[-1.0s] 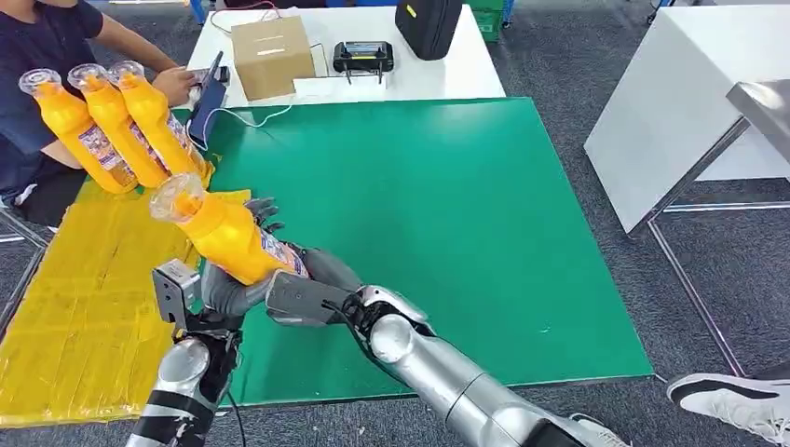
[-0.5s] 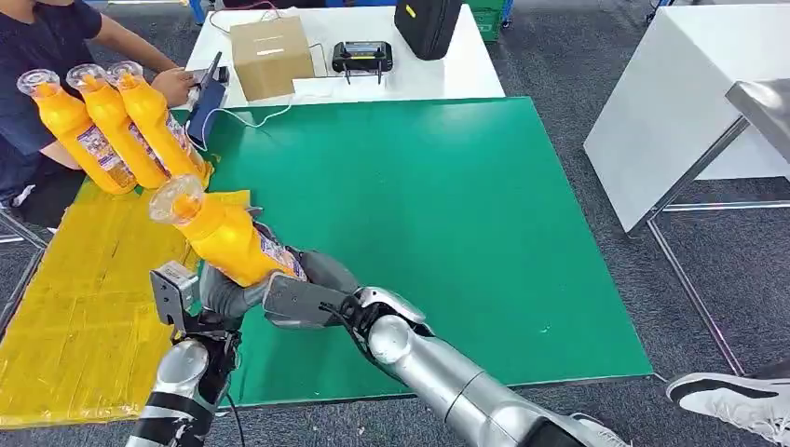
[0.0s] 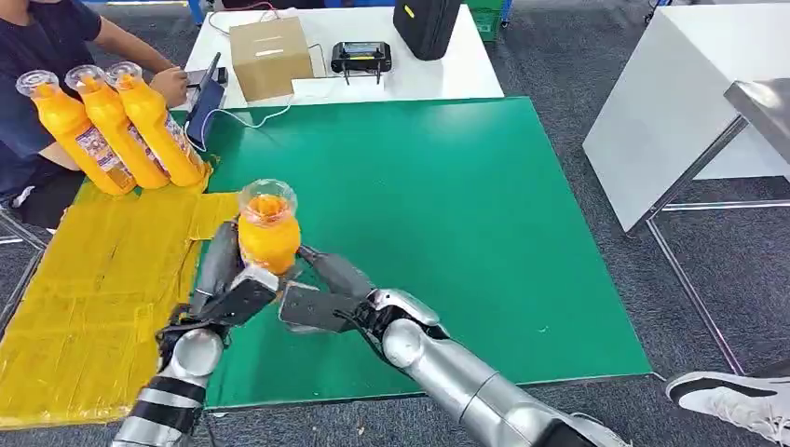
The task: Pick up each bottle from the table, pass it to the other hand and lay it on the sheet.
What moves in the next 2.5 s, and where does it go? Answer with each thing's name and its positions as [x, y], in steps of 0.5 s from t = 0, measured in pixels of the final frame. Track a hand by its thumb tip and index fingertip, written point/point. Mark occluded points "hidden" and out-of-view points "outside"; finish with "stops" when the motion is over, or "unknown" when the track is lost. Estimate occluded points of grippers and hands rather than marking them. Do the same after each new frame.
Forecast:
orange juice bottle: [269, 236] [200, 284] [154, 298] [149, 300] [155, 295] [143, 297]
left robot hand: [283, 274]/[255, 230] [215, 309]/[230, 256] [181, 320]/[192, 265] [182, 324]/[187, 259] [146, 310]/[150, 232] [139, 306]/[170, 222]
right robot hand: [281, 321]/[281, 242] [331, 300]/[321, 216] [354, 282]/[347, 198] [354, 282]/[345, 198] [343, 291]/[338, 207] [337, 315]/[351, 217]
human hand on the left: outside outside outside [36, 88]/[46, 96] [45, 175]/[40, 190] [77, 263]/[65, 285]
human hand on the right: [181, 74]/[189, 81] [188, 74]/[196, 81] [185, 74]/[191, 83] [181, 76]/[177, 93] [178, 77]/[170, 96] [175, 77]/[168, 95]

